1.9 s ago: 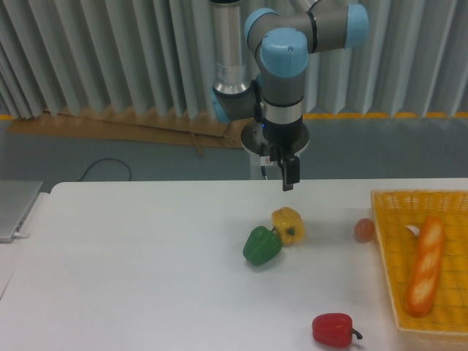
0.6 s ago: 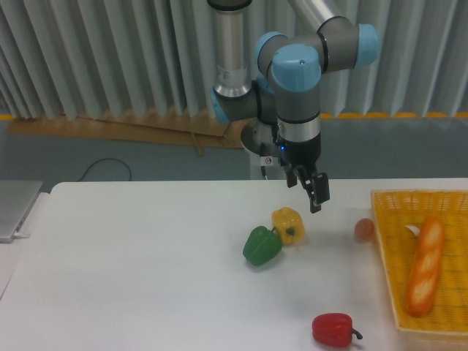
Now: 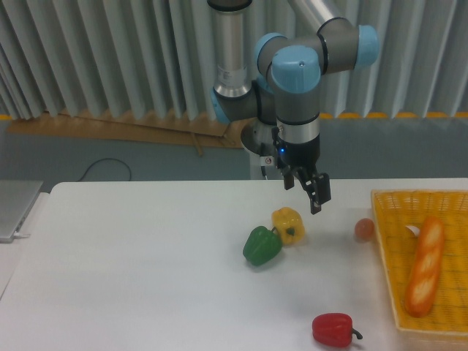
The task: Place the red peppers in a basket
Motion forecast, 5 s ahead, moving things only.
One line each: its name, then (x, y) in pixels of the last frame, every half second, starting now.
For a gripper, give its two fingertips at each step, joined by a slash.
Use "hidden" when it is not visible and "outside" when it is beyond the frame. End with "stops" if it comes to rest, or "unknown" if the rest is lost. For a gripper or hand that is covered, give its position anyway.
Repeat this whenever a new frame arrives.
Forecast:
gripper: (315, 212)/(290, 190) (321, 223)/(295, 201) (320, 227)/(293, 206) (321, 230)/(292, 210) (310, 266)/(301, 234) (324, 280)/(315, 248) (342, 307)/(330, 273) (351, 327)/(337, 293) (357, 340)/(342, 305) (352, 346)/(338, 310) (346, 342)/(337, 320)

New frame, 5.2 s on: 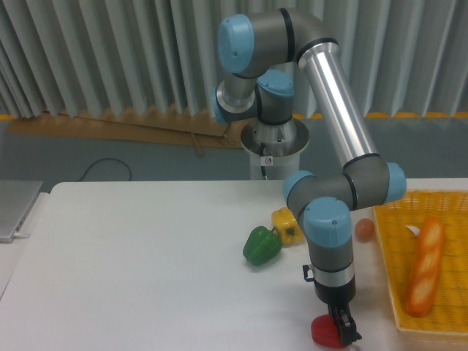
red bell pepper: (332, 331) (333, 323) (337, 313) (348, 296) (364, 275) (383, 251) (404, 242) (412, 239) (408, 257) (406, 265) (405, 266)
gripper: (345, 340)/(337, 320) (346, 330)/(337, 310) (349, 321)/(340, 303) (361, 303)/(352, 287) (379, 275)/(369, 262) (392, 253)/(380, 240) (423, 245)/(411, 233) (427, 245)/(420, 231) (434, 251)/(420, 224) (433, 253)/(418, 224) (394, 259)/(381, 231)

